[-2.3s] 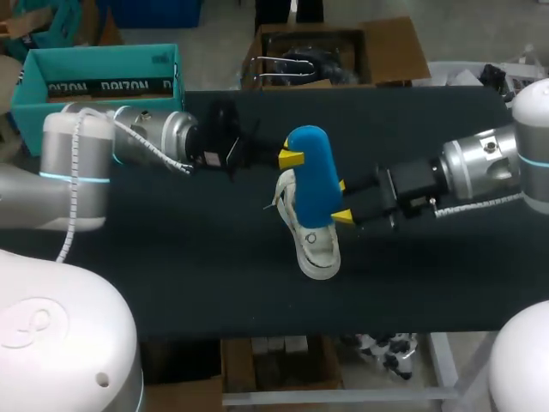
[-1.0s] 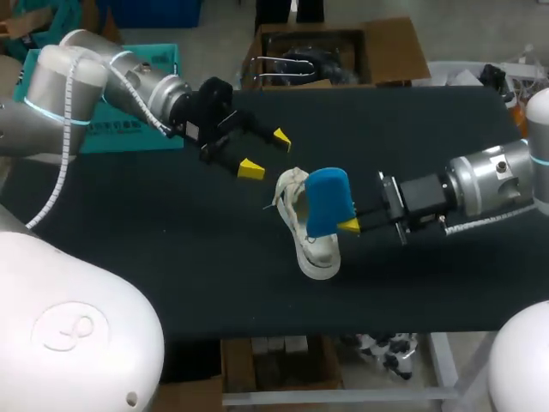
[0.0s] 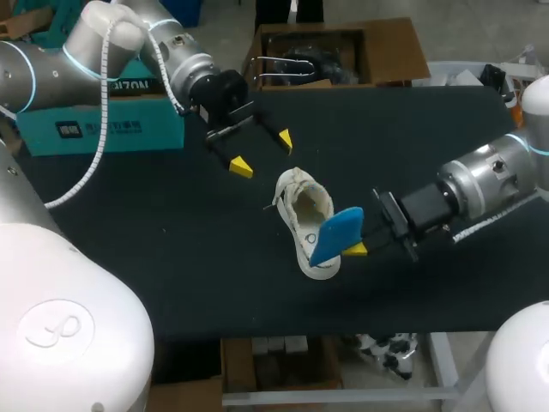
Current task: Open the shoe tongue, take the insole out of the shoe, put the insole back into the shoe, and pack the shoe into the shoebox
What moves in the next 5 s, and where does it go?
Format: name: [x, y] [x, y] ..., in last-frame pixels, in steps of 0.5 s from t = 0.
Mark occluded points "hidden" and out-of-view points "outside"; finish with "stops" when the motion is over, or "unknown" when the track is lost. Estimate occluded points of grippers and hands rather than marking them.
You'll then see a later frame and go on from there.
blue-backed insole: [337, 235] [338, 233] [338, 231] [336, 227] [332, 219] [330, 220] [326, 216] [321, 217] [317, 219] [316, 220] [318, 227]
robot's left gripper: [268, 154] [267, 160] [268, 159] [268, 159] [268, 162] [268, 181] [280, 204] [291, 218] [296, 225] stops
robot's right gripper: [349, 250] [348, 247] [347, 248] [347, 248] [344, 236] [343, 232] [340, 225] [334, 231] [330, 235] stops

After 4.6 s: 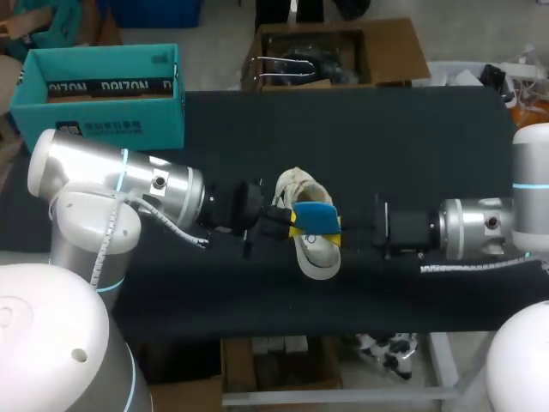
blue-backed insole: [316, 220] [319, 228] [319, 228] [318, 228] [315, 227] [316, 228] [318, 230] [320, 231] [321, 230] stops
robot's left gripper: [298, 225] [301, 225] [301, 222] [299, 219] [297, 217] [298, 218] [301, 222] [302, 226] [302, 225] [304, 221] [309, 222]

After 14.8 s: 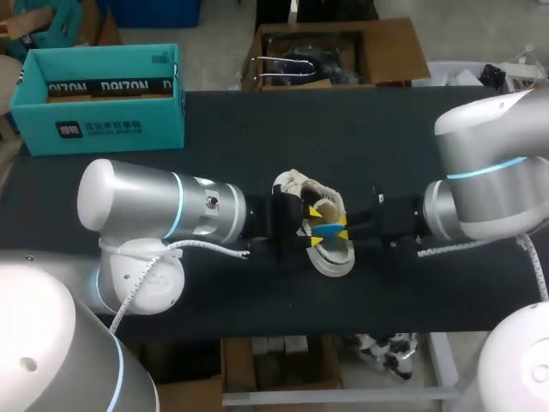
robot's left gripper: [314, 226] [314, 227] [317, 230] [319, 229] [317, 230] [316, 231] [315, 225] [300, 215] [276, 210] [264, 206] [233, 195]
robot's right gripper: [342, 232] [341, 234] [341, 234] [341, 234] [341, 235] [339, 233] [342, 235] [347, 247] [346, 253] [333, 236] [325, 245]

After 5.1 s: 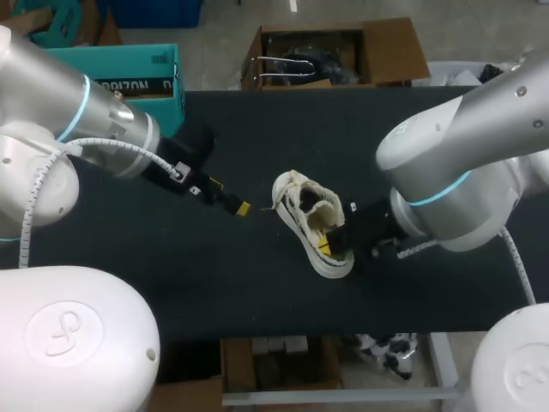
white canvas shoe: [315, 223] [315, 223] [315, 223] [315, 223] [315, 223] [315, 223] [315, 223] [315, 223] [308, 218] [295, 196] [270, 146]
blue-backed insole: [317, 228] [317, 228] [317, 228] [317, 228] [317, 228] [317, 228] [317, 228] [317, 228] [310, 223] [295, 201] [268, 152]
robot's left gripper: [228, 194] [219, 201] [227, 207] [232, 206] [259, 219] [274, 219] [291, 215] [297, 218] [298, 211] [284, 195] [249, 132]
robot's right gripper: [325, 249] [326, 247] [344, 227] [357, 214] [396, 203] [398, 198] [412, 192] [424, 196] [439, 184] [459, 182] [461, 185]

